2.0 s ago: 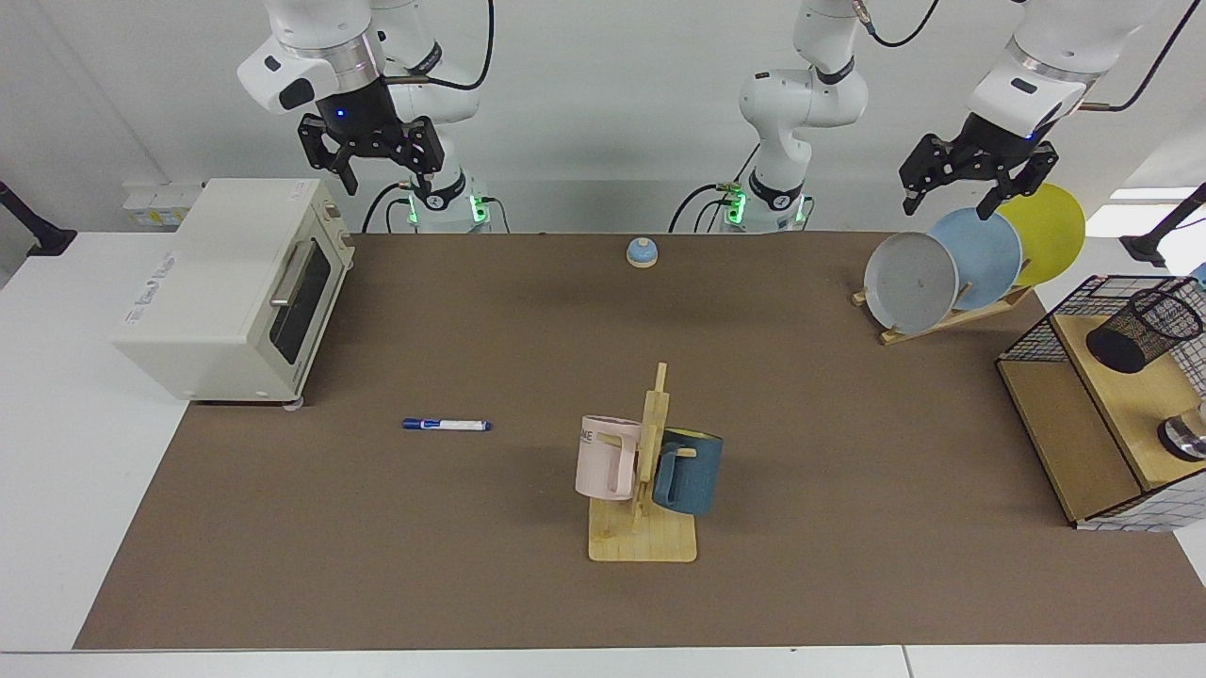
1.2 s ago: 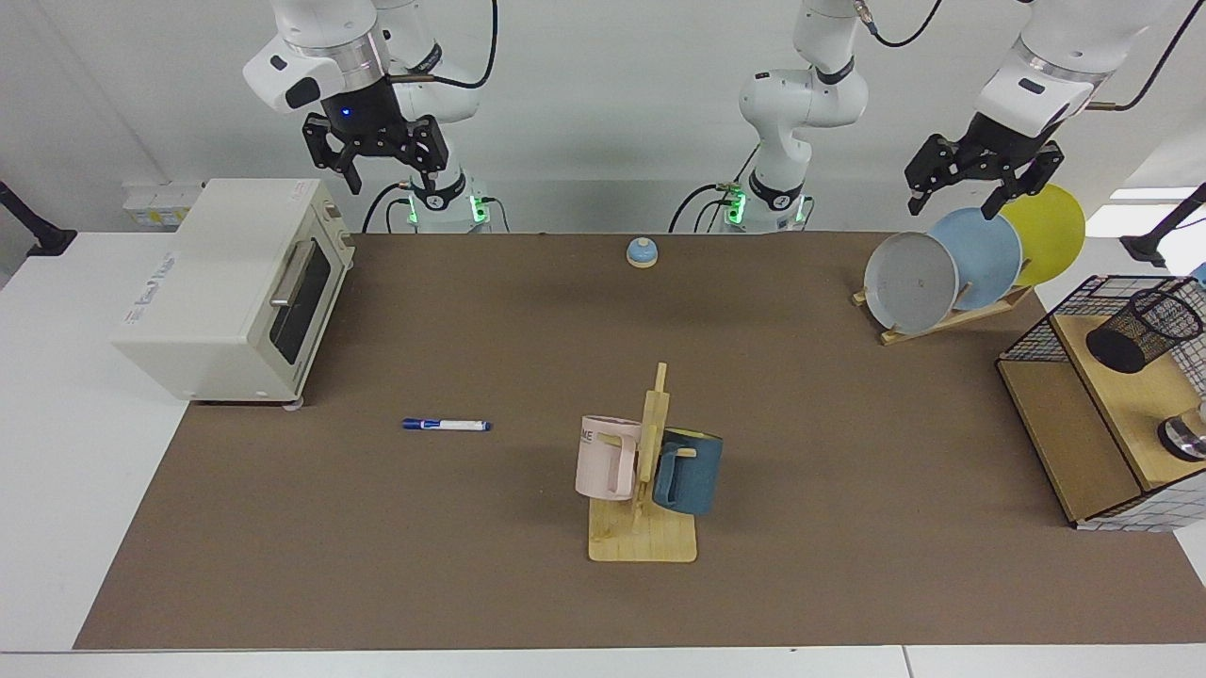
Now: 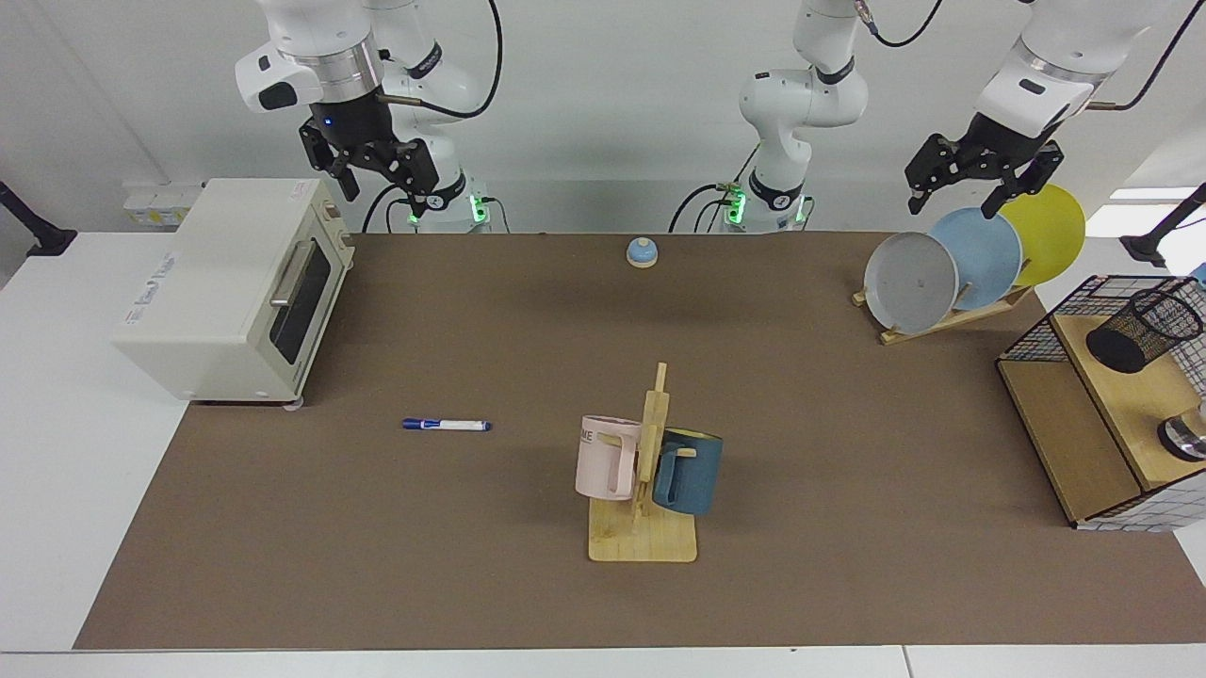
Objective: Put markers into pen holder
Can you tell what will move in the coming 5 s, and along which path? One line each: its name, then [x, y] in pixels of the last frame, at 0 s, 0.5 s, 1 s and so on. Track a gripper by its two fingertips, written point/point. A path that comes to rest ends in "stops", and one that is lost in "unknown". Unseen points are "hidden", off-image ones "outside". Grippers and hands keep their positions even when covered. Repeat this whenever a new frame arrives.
robot's right gripper: [362, 206]/[418, 228] [387, 238]/[415, 279] [403, 273]/[414, 320] [422, 325]/[426, 371] [448, 355]/[450, 402] [443, 384]/[442, 432] [436, 399]/[433, 445] [441, 400]/[439, 445] [442, 403]/[440, 447] [441, 414]/[441, 442] [442, 425]/[441, 433]

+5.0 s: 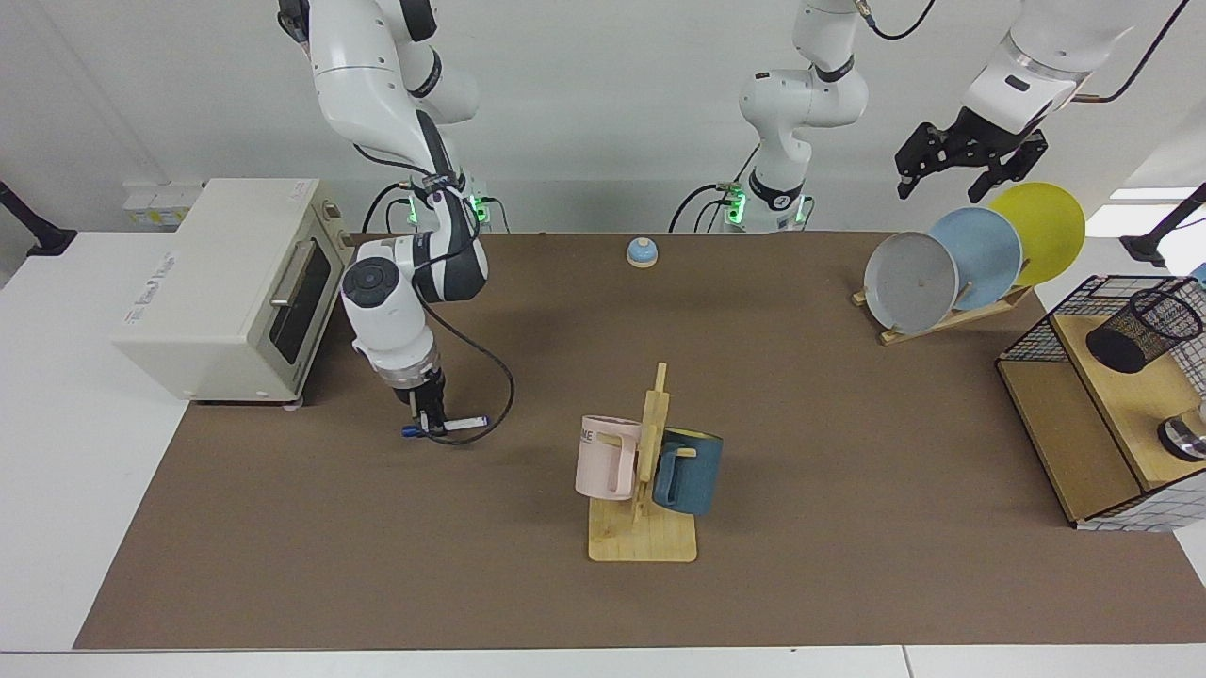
blue and white marker: [445, 426] [431, 394] [412, 310] [486, 258] [563, 220] [601, 212] [617, 211] stops
robot's left gripper: [904, 195]/[971, 198] [904, 195]/[971, 198] [903, 195]/[970, 198] [892, 194]/[959, 200] [853, 190]/[921, 207] [761, 179]/[812, 219] [730, 170]/[755, 217] [683, 184]/[697, 225] [650, 184]/[658, 223] [637, 192]/[645, 229] [634, 193]/[641, 226]
robot's right gripper: [442, 426]/[441, 434] [428, 399]/[428, 407] [405, 295]/[405, 303] [467, 250]/[468, 257] [559, 220]/[561, 227] [602, 215]/[604, 221] [610, 213]/[611, 219] stops

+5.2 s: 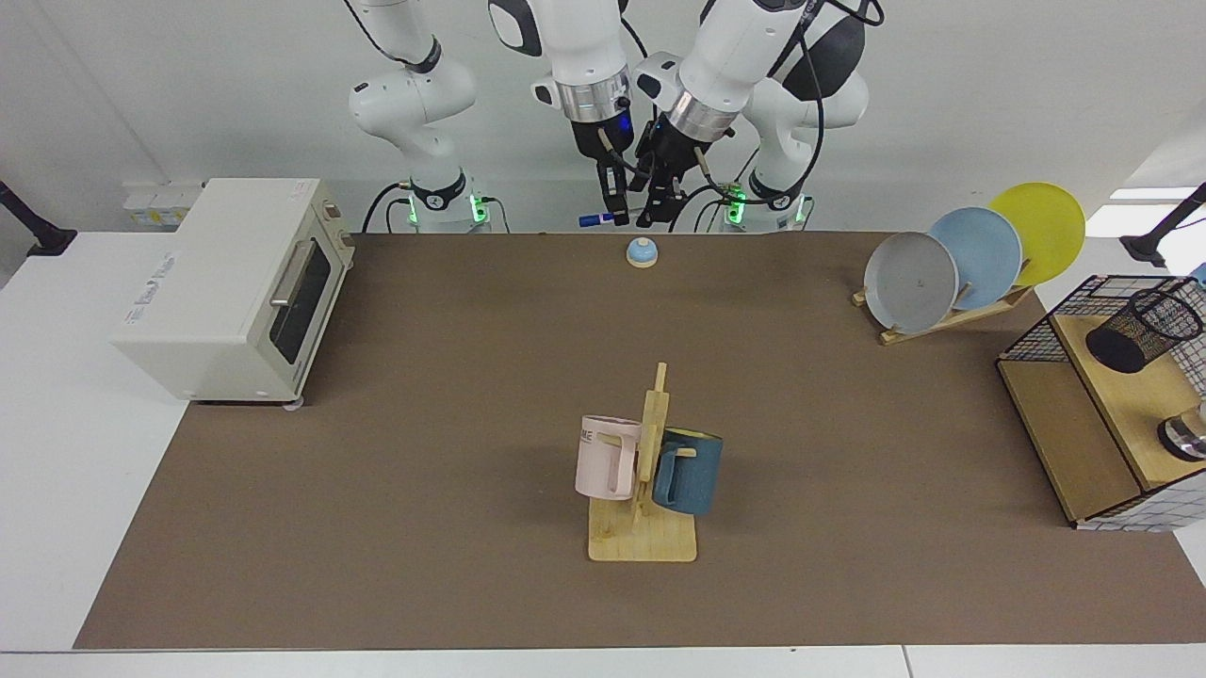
blue and white marker: [627, 215] [629, 213] [629, 213] [637, 222] [637, 226] [671, 242] [744, 266] [829, 259] [965, 226] [1086, 200] [1180, 184]
robot's left gripper: [633, 192]/[641, 226] [637, 209]/[641, 223] [639, 212]/[641, 221] [651, 219]/[654, 228] [649, 220]/[653, 228] [679, 235]/[685, 243] [761, 254]/[769, 261] [839, 244]/[850, 249] [966, 203]/[980, 207] [1113, 171]/[1129, 175] outside
robot's right gripper: [622, 216]/[622, 223] [625, 214]/[626, 221] [626, 214]/[626, 221] [611, 204]/[616, 237] [537, 216]/[562, 250] [443, 244]/[486, 268] [427, 248]/[485, 259] [378, 243]/[443, 248] [381, 247]/[447, 251] [380, 238]/[446, 244] [385, 237]/[451, 242]

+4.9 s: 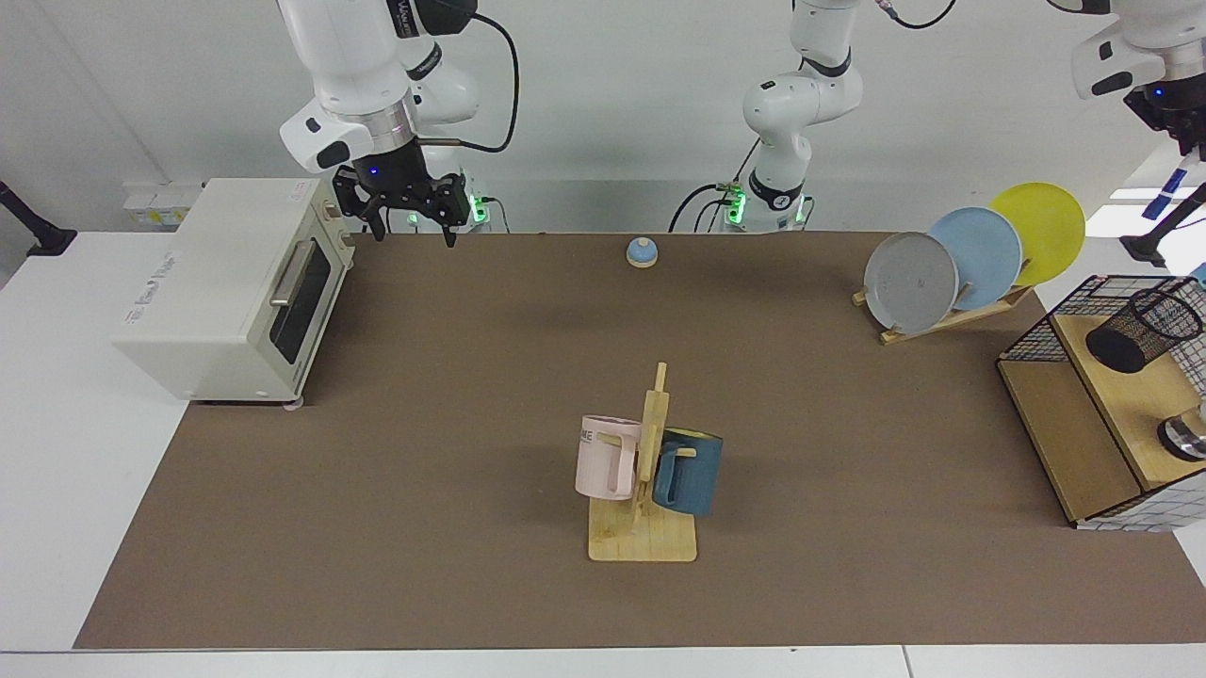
blue and white marker: [1174, 183] [1202, 190] hidden [1203, 280] [1200, 291] [1196, 304] [1193, 309] [1183, 317] [1168, 324] stops
robot's left gripper: [1197, 151]/outside outside outside outside outside outside outside outside [1187, 313]/[1196, 322] stops

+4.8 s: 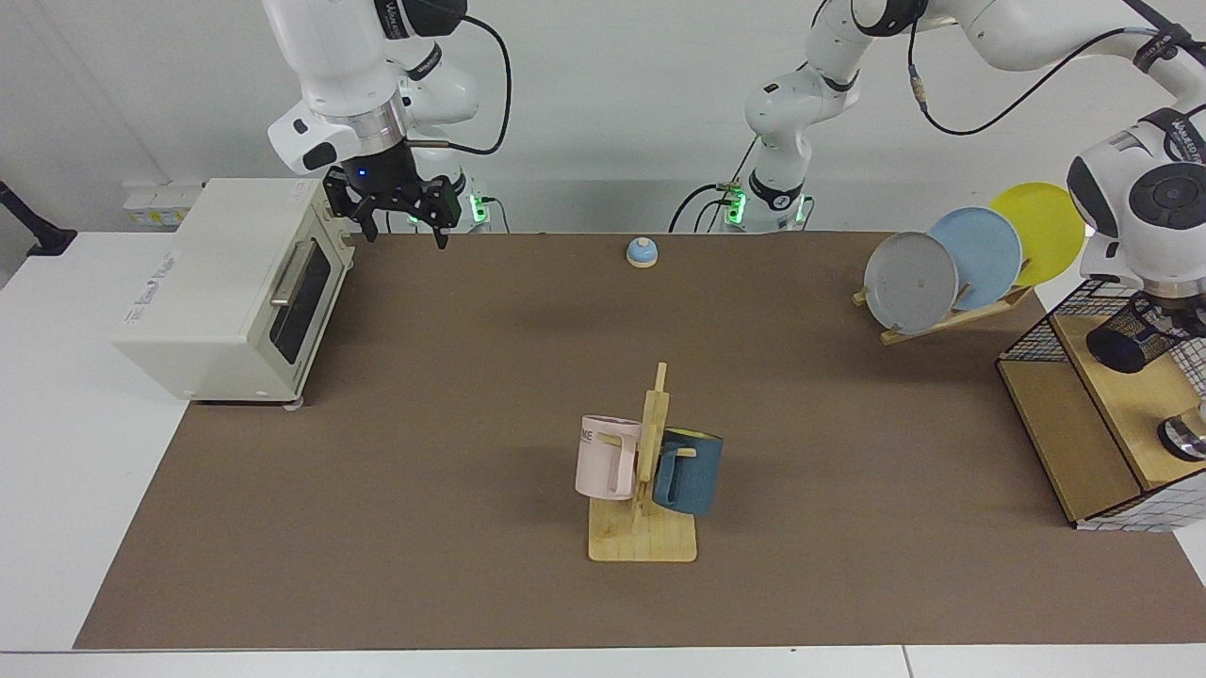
robot's left gripper: [1178, 315]/[1187, 324] [1179, 314]/[1187, 323] [1171, 310]/[1189, 329] [1172, 304]/[1190, 324] [1189, 273]/outside [1160, 248]/outside [1048, 242]/[1124, 270] [933, 230]/[1005, 251] [883, 206]/[954, 223] [889, 204]/[959, 219] [901, 205]/[973, 218]

